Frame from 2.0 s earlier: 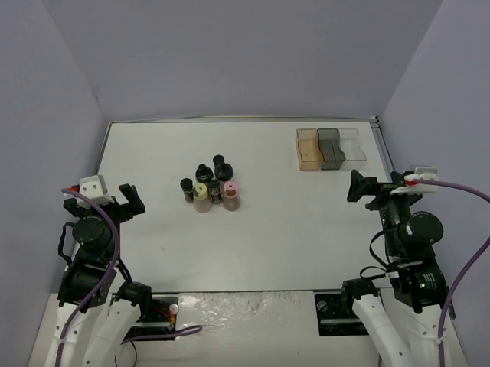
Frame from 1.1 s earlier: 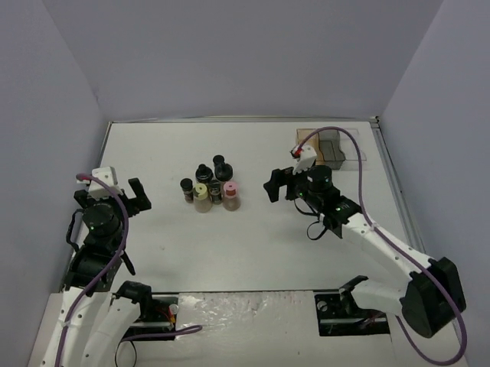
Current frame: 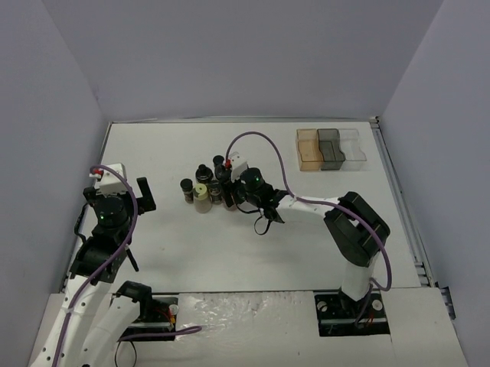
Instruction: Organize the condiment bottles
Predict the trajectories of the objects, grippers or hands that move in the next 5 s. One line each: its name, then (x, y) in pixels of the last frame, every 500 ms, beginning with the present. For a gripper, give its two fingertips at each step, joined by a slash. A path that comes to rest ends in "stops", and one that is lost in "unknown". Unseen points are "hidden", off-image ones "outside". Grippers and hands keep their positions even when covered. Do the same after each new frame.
pink-capped bottle: (231, 196) (248, 191) (341, 126) (356, 124) (351, 128) (349, 138) stops
robot's left gripper: (114, 193)/(146, 187) (115, 193)/(146, 187) (114, 193)/(146, 187) (115, 193)/(147, 188) (118, 193)/(149, 188) (119, 193)/(150, 189) (119, 193)/(150, 188) (149, 191)/(176, 190) (181, 190)/(206, 187) (187, 190)/(210, 186) (189, 192)/(208, 188)
robot's right gripper: (220, 193)/(232, 185) (243, 185)/(252, 180) (337, 115)/(349, 116) (355, 117)/(366, 118) (346, 123)/(356, 124) (338, 127)/(359, 130) (288, 128)/(315, 123) (243, 196)/(265, 184) (261, 197)/(286, 187) (272, 203)/(297, 193) (274, 206)/(299, 196)

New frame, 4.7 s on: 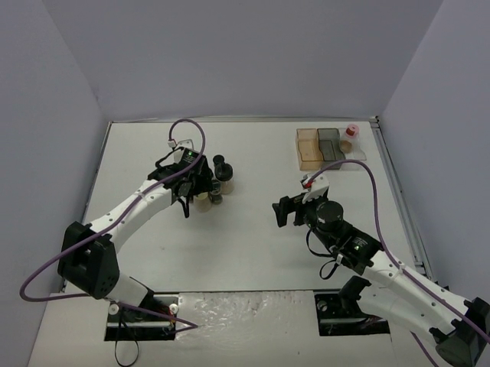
yellow-capped bottle: (202, 198) (202, 198) (202, 198) (199, 205) (234, 226) (273, 202) (272, 203) (272, 203) (272, 203) (272, 203) hidden
robot's left gripper: (187, 190)/(207, 186) (191, 192)/(207, 188) (194, 194)/(208, 191) (193, 201)/(203, 199) (239, 215)/(249, 218) (271, 196)/(281, 200) (258, 186)/(282, 196) (156, 154)/(187, 151) (126, 188)/(156, 183) stops
robot's right gripper: (273, 205)/(298, 196) (274, 206)/(299, 197) (275, 209)/(300, 199) (276, 209)/(301, 200) (287, 202)/(314, 196) (302, 202)/(330, 200) (297, 200)/(326, 198) (267, 199)/(292, 190) (255, 194)/(276, 185) (262, 201)/(276, 195) (302, 164)/(314, 162)

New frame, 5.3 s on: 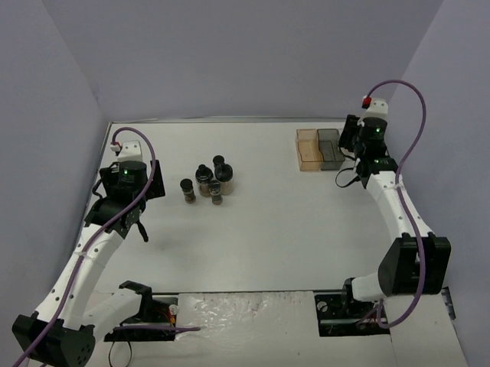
black-capped bottle of white powder: (225, 179) (225, 179) (225, 179) (225, 179) (225, 179) (225, 179) (225, 179) (225, 179) (233, 178) (267, 167) (326, 128)
robot's left gripper: (124, 187)/(154, 182) (125, 187)/(155, 182) (127, 188)/(156, 183) (128, 188)/(158, 183) (131, 187)/(160, 183) stops
robot's right gripper: (346, 134)/(359, 136) (355, 138)/(367, 141) (350, 139)/(361, 141) (345, 142)/(365, 146) (297, 129)/(323, 126) (232, 175)/(253, 164) (213, 174)/(232, 162) (215, 173)/(231, 164) (224, 172)/(236, 166) (263, 157)/(277, 152) (325, 115)/(340, 115)

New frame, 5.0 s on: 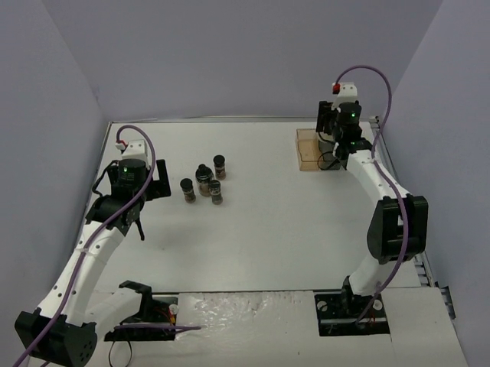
black-capped bottle of brown spice: (204, 180) (204, 180) (204, 180) (204, 180) (204, 180) (204, 180) (205, 178) (206, 171) (228, 167) (256, 178) (267, 196)
robot's left gripper: (134, 186)/(164, 182) (135, 186)/(164, 183) (136, 187)/(165, 183) (144, 186)/(173, 183) (176, 178)/(203, 178) (190, 168)/(215, 169) (196, 173)/(217, 175) (201, 172)/(215, 173) (215, 154)/(230, 157) (252, 171)/(265, 178) (265, 188)/(277, 195)
robot's right gripper: (320, 117)/(335, 117) (323, 120)/(337, 121) (321, 128)/(334, 129) (317, 126)/(338, 126) (328, 125)/(355, 127) (328, 162)/(353, 166) (326, 166)/(352, 169) (326, 166)/(352, 170) (327, 168)/(352, 172) (329, 172)/(355, 176) (329, 175)/(355, 178)

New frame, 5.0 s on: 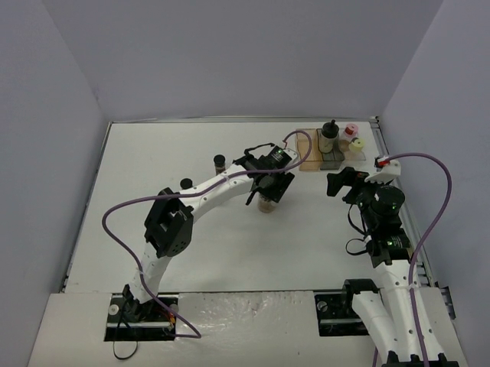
black-capped bottle of brown spice: (267, 196) (266, 195) (266, 195) (271, 191) (286, 175) (302, 160) (329, 141) (332, 147) stops
robot's left gripper: (265, 188)/(277, 195) (259, 174)/(282, 187) (160, 140)/(190, 139) (122, 178)/(153, 172) stops
robot's right gripper: (329, 175)/(355, 178) (325, 176)/(350, 178) (281, 184)/(304, 178) (256, 192)/(279, 182) (260, 190)/(272, 184) (296, 154)/(310, 152) (334, 129)/(348, 131) (329, 134)/(342, 136) (326, 143)/(339, 144) (317, 135)/(339, 134) (239, 156)/(258, 144)

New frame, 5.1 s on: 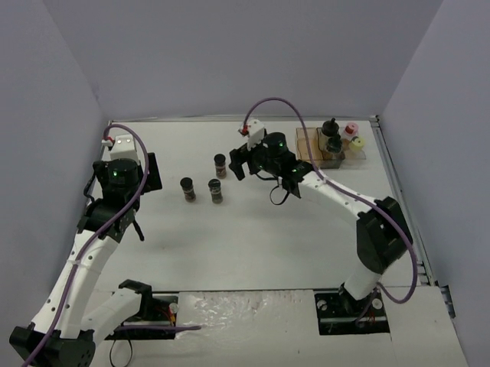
small dark spice jar: (216, 192) (216, 192) (237, 175) (277, 143) (304, 124) (305, 127) (307, 133) (309, 129) (309, 132) (309, 132) hidden
robot's right gripper: (229, 166)/(247, 153) (208, 193)/(219, 182) (212, 187)/(218, 181) (284, 130)/(292, 128) (298, 120)/(306, 119) (301, 117)/(309, 117) (304, 129)/(311, 129) (306, 120)/(314, 120) (305, 124)/(313, 124) (296, 124)/(313, 122) (253, 116)/(272, 106)

